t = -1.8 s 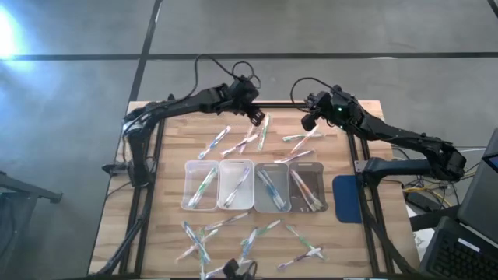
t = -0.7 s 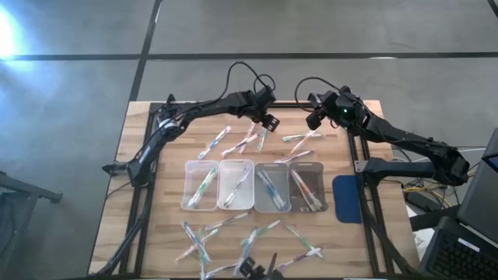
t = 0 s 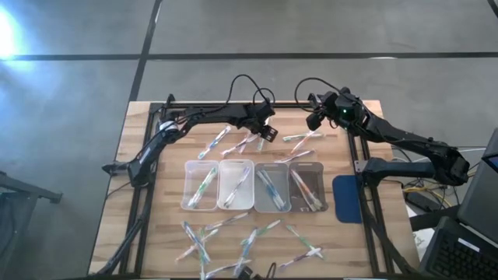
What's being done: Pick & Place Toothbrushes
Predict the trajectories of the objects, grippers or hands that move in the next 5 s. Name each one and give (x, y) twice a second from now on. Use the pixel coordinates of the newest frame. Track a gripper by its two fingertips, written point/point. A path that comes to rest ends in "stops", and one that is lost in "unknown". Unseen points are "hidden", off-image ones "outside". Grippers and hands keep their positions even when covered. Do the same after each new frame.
green wrapped toothbrush: (264, 132) (264, 135) (267, 135) (272, 133) (276, 127) (263, 123) (240, 134) (224, 149) (213, 164) (204, 177) (201, 181)
robot's left gripper: (260, 128)/(266, 132) (261, 131)/(265, 134) (265, 134)/(266, 135) (272, 133)/(272, 134) (277, 125)/(277, 125) (262, 121)/(262, 122) (238, 132)/(238, 132) (224, 147)/(224, 147) (213, 165)/(213, 165) (201, 178)/(201, 178) (197, 183)/(197, 183)
robot's right gripper: (309, 102)/(316, 96) (310, 102)/(316, 97) (311, 101)/(315, 99) (312, 101)/(314, 100) (312, 101)/(314, 100) (312, 103)/(315, 100) (311, 106)/(316, 103) (305, 116)/(308, 113) (305, 121)/(307, 120) stops

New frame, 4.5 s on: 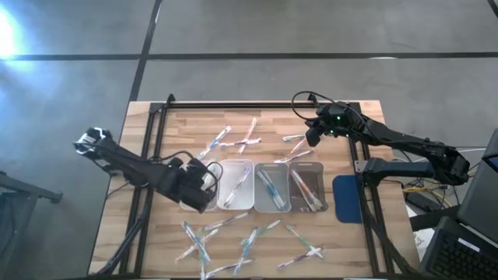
green wrapped toothbrush: (204, 177) (201, 181) (202, 185) stops
robot's left gripper: (201, 178)/(201, 178) (197, 183)/(197, 183) (199, 183)/(199, 183) (201, 184)/(201, 184) (202, 186)/(202, 186) (203, 185)/(206, 189) (214, 178)/(218, 185) (218, 140)/(223, 147) (228, 125)/(233, 132) (231, 119)/(236, 126) (226, 108)/(231, 114)

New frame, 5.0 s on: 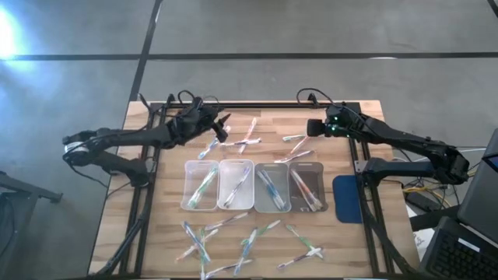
orange wrapped toothbrush: (305, 139) (305, 139) (305, 139) (305, 139) (305, 139) (304, 140) (302, 140) (298, 137) (292, 124) (288, 117) (286, 128)
robot's right gripper: (309, 126)/(312, 127) (299, 126)/(301, 126) (302, 139)/(307, 139) (297, 142)/(305, 144) (298, 141)/(305, 143) (297, 143)/(304, 146) (297, 143)/(301, 144) (295, 141)/(296, 142) (288, 124)/(289, 124) (288, 120)/(289, 120) (294, 142)/(295, 142)

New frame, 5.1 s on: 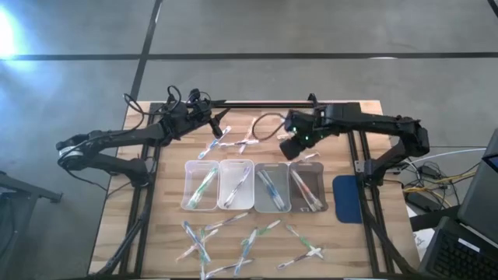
orange wrapped toothbrush: (286, 129) (282, 137) (278, 146) (276, 150) (278, 149) (277, 150) (271, 153) (264, 153) (261, 152) stops
robot's left gripper: (226, 100)/(230, 107) (226, 100)/(230, 107) (226, 100)/(230, 107) (242, 118)/(244, 126) (261, 137)/(261, 145) (266, 150)/(264, 159) (266, 149)/(265, 158) (266, 152)/(265, 161) (266, 156)/(265, 158) (266, 157)/(265, 158) (260, 163)/(260, 164)
robot's right gripper: (295, 145)/(296, 145) (286, 142)/(287, 141) (275, 146)/(276, 145) (275, 150)/(275, 149) (274, 149)/(274, 148) (273, 151)/(273, 150) (267, 154)/(267, 153) (258, 155)/(258, 154) (258, 155)/(258, 154) (269, 151)/(270, 144) (303, 152)/(306, 142)

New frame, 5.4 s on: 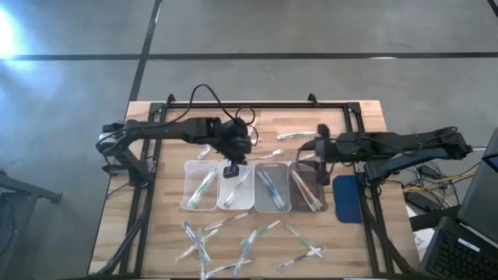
orange wrapped toothbrush: (259, 158) (261, 163) (262, 167) (261, 173) (265, 170) (265, 170) (266, 170) (267, 170) (275, 172) (293, 175) (303, 176)
robot's left gripper: (246, 162)/(246, 163) (239, 172)/(239, 174) (246, 179)/(246, 180) (245, 185)/(245, 186) (251, 183)/(251, 183) (251, 184)/(251, 184) (251, 183)/(251, 184) (253, 180)/(253, 183) (255, 177)/(253, 183) (255, 175)/(254, 182) (254, 153)/(255, 163)
robot's right gripper: (297, 161)/(297, 151) (278, 171)/(277, 164) (272, 185)/(271, 182) (272, 183)/(271, 182) (267, 185)/(266, 178) (266, 173)/(264, 165) (265, 168)/(264, 165) (265, 169)/(265, 168) (277, 172)/(277, 171) (298, 176)/(298, 176) (307, 174)/(308, 173)

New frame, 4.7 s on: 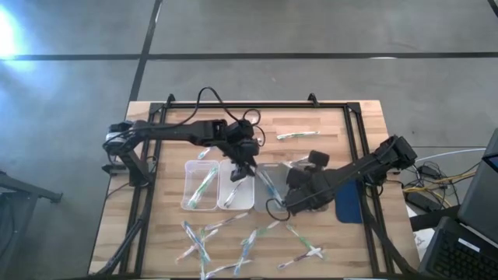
orange wrapped toothbrush: (300, 176) (303, 173) (301, 170) (302, 176) (303, 181) (303, 181) (303, 182) (303, 183) (303, 184) stops
robot's left gripper: (256, 167)/(255, 175) (252, 153)/(253, 163) (240, 144)/(241, 156) (230, 146)/(230, 158) stops
robot's right gripper: (305, 173)/(305, 173) (309, 173)/(310, 172) (308, 178)/(309, 177) (308, 188)/(308, 188) (310, 189)/(310, 189) (309, 190)/(310, 189) (308, 188)/(309, 187) (307, 189)/(308, 189) (306, 190)/(307, 190) (306, 192)/(308, 190) (302, 195)/(307, 190)

